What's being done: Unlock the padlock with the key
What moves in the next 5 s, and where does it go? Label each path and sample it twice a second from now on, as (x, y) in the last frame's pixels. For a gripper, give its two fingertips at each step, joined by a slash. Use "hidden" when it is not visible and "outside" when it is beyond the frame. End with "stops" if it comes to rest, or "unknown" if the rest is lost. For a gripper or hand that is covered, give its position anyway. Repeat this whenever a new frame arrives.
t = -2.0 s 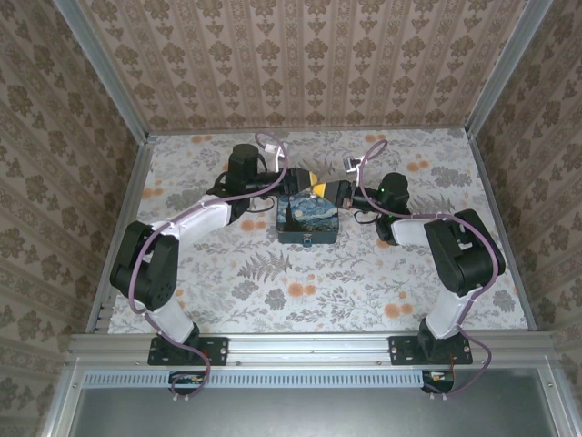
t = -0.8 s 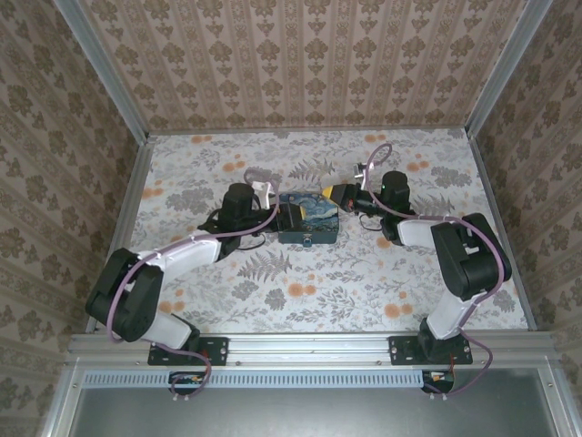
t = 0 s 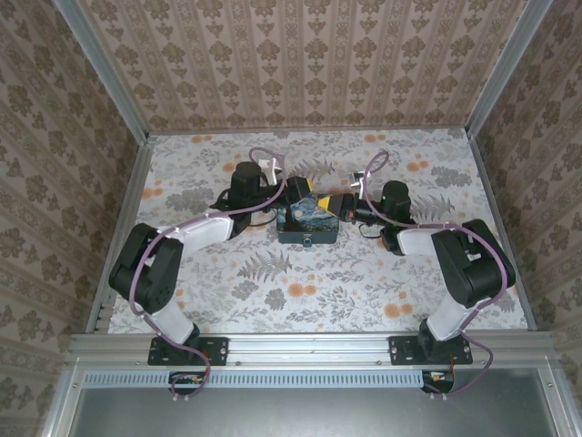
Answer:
small keys on a ring: (316, 207) (313, 205) (312, 204) (312, 203) (317, 194) (317, 185) (316, 181) stops
robot's left gripper: (304, 190)/(312, 186) (311, 188)/(316, 185) (315, 186)/(318, 185) (317, 185)/(317, 185) (316, 184)/(316, 184) (317, 169)/(317, 169) (318, 164)/(318, 164) stops
robot's right gripper: (319, 203)/(319, 203) (315, 200)/(315, 200) (314, 200)/(315, 200) (314, 199)/(314, 199) (331, 191)/(333, 197) (326, 184)/(327, 190) (324, 175)/(325, 180) (317, 176)/(317, 180) stops

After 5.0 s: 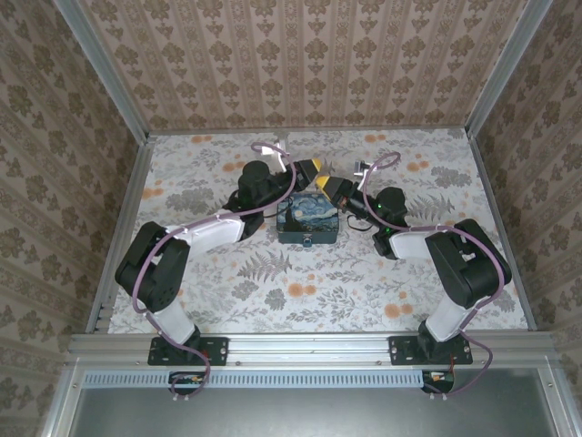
small keys on a ring: (316, 180) (318, 186) (318, 185) (318, 184) (318, 183) (319, 185) (317, 186) (314, 188) stops
robot's left gripper: (319, 163)/(319, 163) (317, 168)/(317, 168) (317, 168)/(317, 168) (317, 166)/(317, 166) (318, 166)/(318, 166) (320, 168)/(320, 168) (317, 169)/(317, 169) (316, 168)/(316, 168) (315, 171)/(315, 171) (314, 171)/(314, 171) (310, 175)/(310, 175)

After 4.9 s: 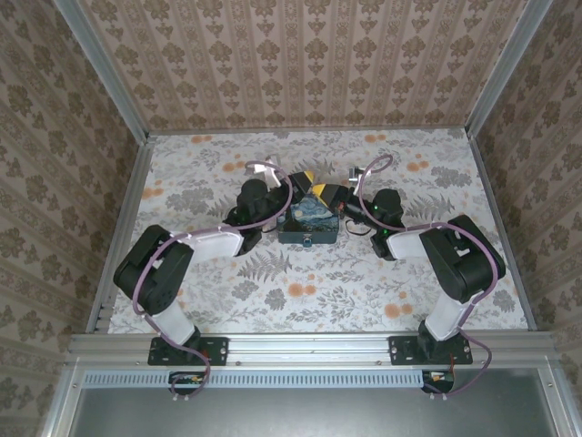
Starry Night tin box: (307, 218) (307, 218) (307, 218) (308, 217) (308, 217) (308, 217) (311, 214) (314, 211) stops
small keys on a ring: (313, 193) (318, 188) (326, 191) (322, 194) (318, 196) stops
robot's left gripper: (311, 174)/(311, 174) (298, 179)/(308, 173) (289, 210)/(313, 209) (296, 238)/(322, 243) (299, 244)/(323, 249) (296, 241)/(321, 250) (304, 237)/(326, 246) (313, 234)/(333, 241) (314, 233)/(335, 240) (319, 233)/(337, 236) (320, 233)/(330, 233)
robot's right gripper: (315, 187)/(315, 188) (322, 183)/(322, 184) (327, 186)/(327, 186) (323, 189)/(323, 189) (316, 196)/(316, 196) stops

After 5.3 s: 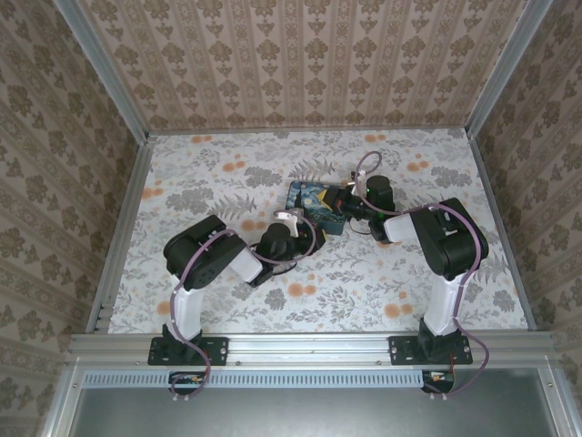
small keys on a ring: (317, 198) (317, 198) (325, 187) (326, 207) (326, 237) (326, 247) (327, 242) (326, 238) stops
robot's left gripper: (318, 233)/(325, 233) (318, 232)/(319, 232) (316, 229)/(316, 229) (311, 225)/(311, 225) (312, 225)/(313, 225) stops
robot's right gripper: (318, 197)/(319, 197) (318, 197)/(319, 197) (326, 183)/(326, 183) (330, 222)/(330, 222) (327, 247)/(327, 248) (328, 243)/(328, 244) (330, 239)/(330, 239) (328, 235)/(329, 235) stops

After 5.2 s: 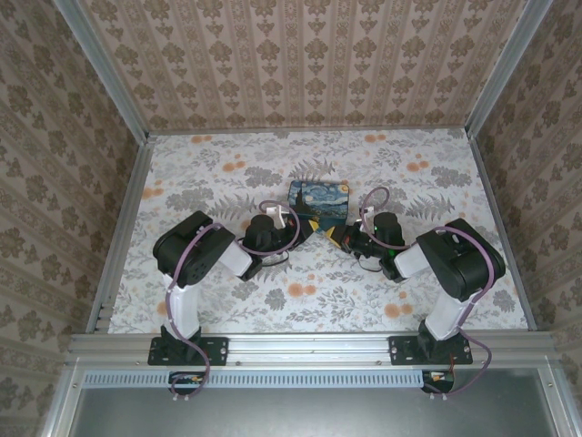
Starry Night tin box: (318, 207) (318, 204) (316, 201) (315, 200) (314, 200) (313, 198) (314, 199) (314, 198) (311, 197) stops
small teal padlock: (317, 224) (317, 221) (317, 218) (317, 216) stops
small keys on a ring: (324, 235) (323, 232) (322, 227) (322, 224) (322, 222) (325, 219) (324, 223) (323, 222) (320, 218) stops
robot's left gripper: (316, 226)/(316, 226) (316, 225)/(316, 225) (316, 221)/(316, 220) (313, 215)/(314, 215) stops
robot's right gripper: (327, 233)/(327, 234) (326, 231)/(327, 231) (325, 225)/(326, 226) (323, 218)/(323, 219) (326, 217)/(326, 217) (326, 211)/(326, 212) (327, 218)/(327, 218) (326, 216)/(326, 217) (321, 213)/(321, 213) (320, 211)/(320, 212) (317, 212)/(320, 219)

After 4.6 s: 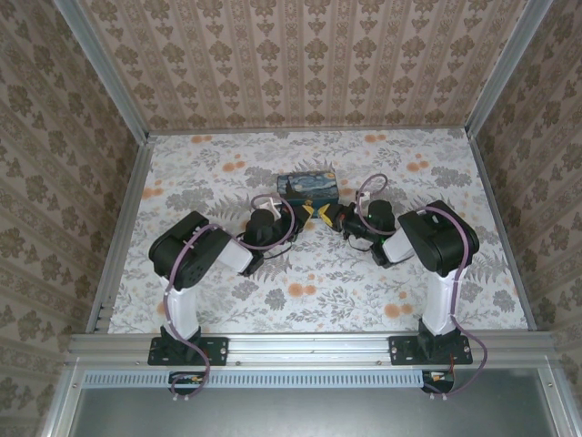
small teal padlock: (314, 211) (314, 215) (314, 219) (314, 222) (313, 223) (312, 225) (310, 227) (314, 226) stops
small keys on a ring: (318, 217) (318, 219) (322, 225) (324, 232) (316, 240) (312, 238) (313, 235) (317, 236) (317, 234) (318, 235) (323, 237)
robot's left gripper: (313, 212)/(313, 212) (311, 216)/(311, 216) (312, 223)/(312, 222) (311, 224)/(311, 223) (311, 225)/(311, 225) (311, 225)/(311, 225) (310, 227)/(310, 226) (310, 228)/(310, 228) (310, 228)/(311, 227) (309, 234)/(312, 227) (308, 227)/(312, 219)
robot's right gripper: (319, 210)/(319, 211) (317, 213)/(320, 221) (329, 224)/(334, 233) (328, 230)/(340, 229) (317, 246)/(330, 238) (320, 241)/(332, 232) (320, 231)/(321, 230) (318, 235)/(319, 235) (316, 233)/(324, 231) (316, 229)/(326, 228) (317, 211)/(327, 212)

